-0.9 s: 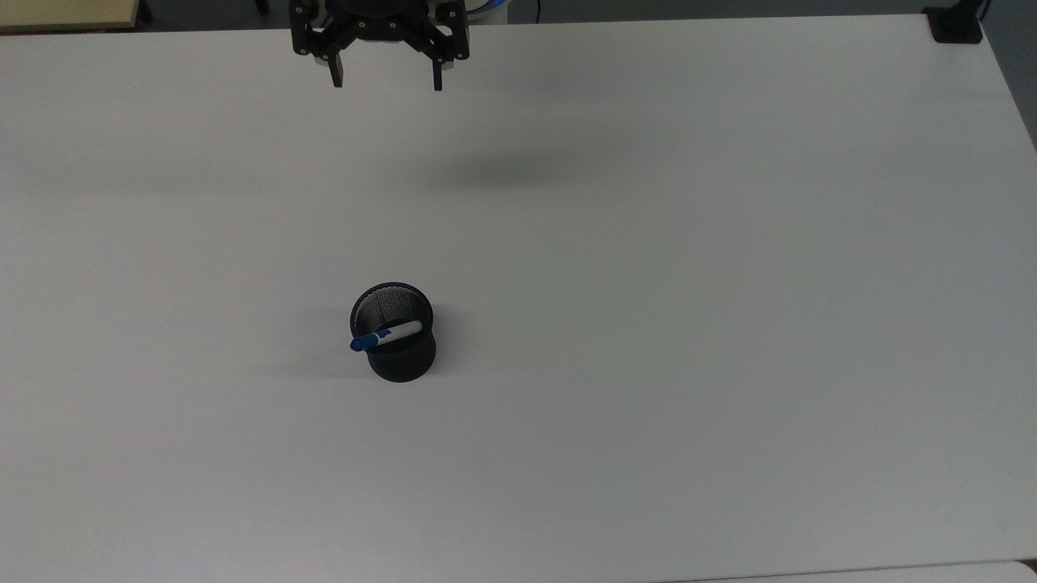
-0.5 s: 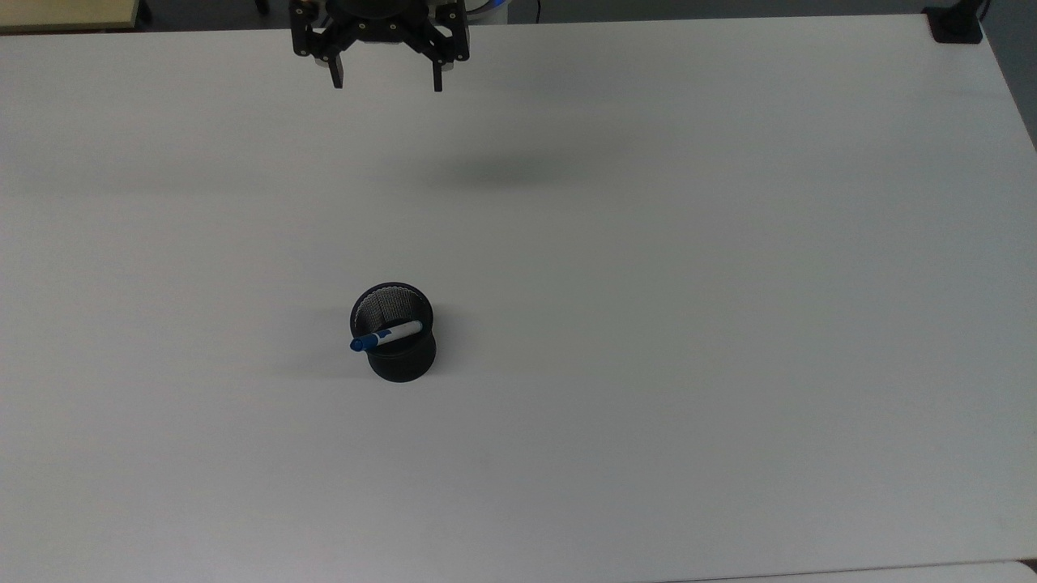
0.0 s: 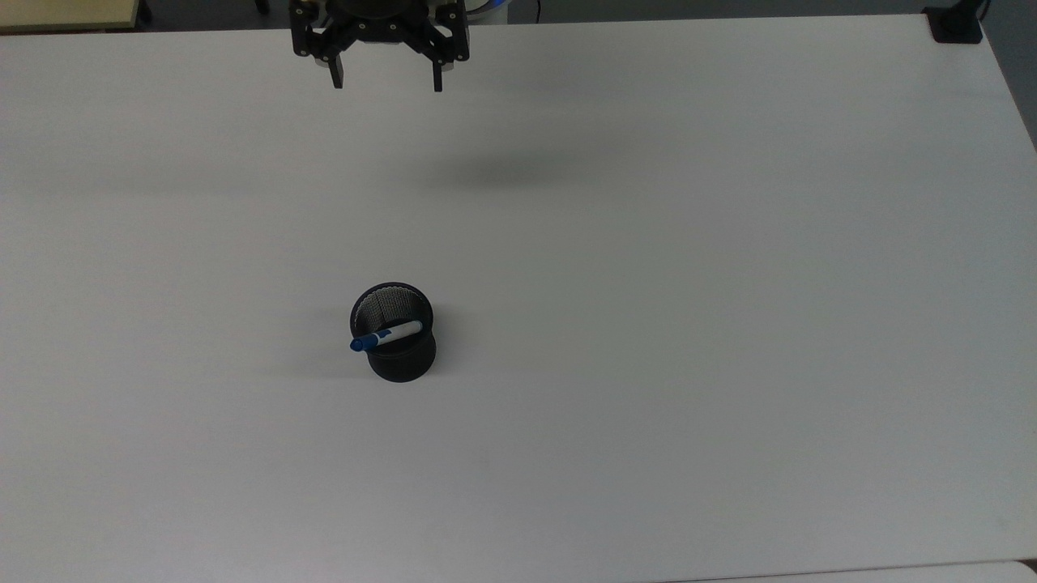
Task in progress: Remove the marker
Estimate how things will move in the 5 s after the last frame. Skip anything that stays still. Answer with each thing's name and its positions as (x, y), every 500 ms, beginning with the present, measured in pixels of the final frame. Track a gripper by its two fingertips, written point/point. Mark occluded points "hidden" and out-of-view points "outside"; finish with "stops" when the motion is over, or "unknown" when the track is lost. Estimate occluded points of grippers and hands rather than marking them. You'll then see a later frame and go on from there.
gripper: (344, 82)/(434, 85) (343, 122)/(434, 125) (341, 194)/(431, 203) (330, 250)/(407, 270) (335, 297)/(389, 326) (361, 327)/(401, 353) (361, 335)/(390, 357) (367, 341)/(383, 353) (370, 343)/(380, 351) (367, 343)/(377, 350) (351, 317)/(362, 325)

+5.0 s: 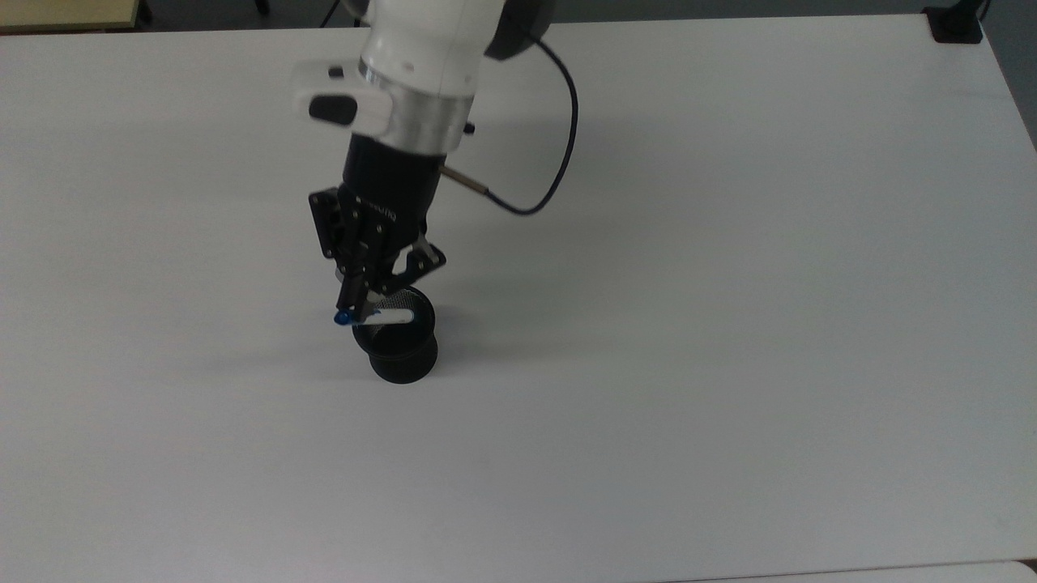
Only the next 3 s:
white marker with blue cap: (374, 317) (432, 241) (511, 262) (533, 292) (550, 304) (526, 298) (544, 303)
gripper: (348, 311)/(359, 319) (409, 261)/(422, 267) (497, 290)/(509, 294) (515, 308)/(539, 316) (481, 266)/(557, 287) (447, 154)/(530, 161) (374, 71)/(462, 78)

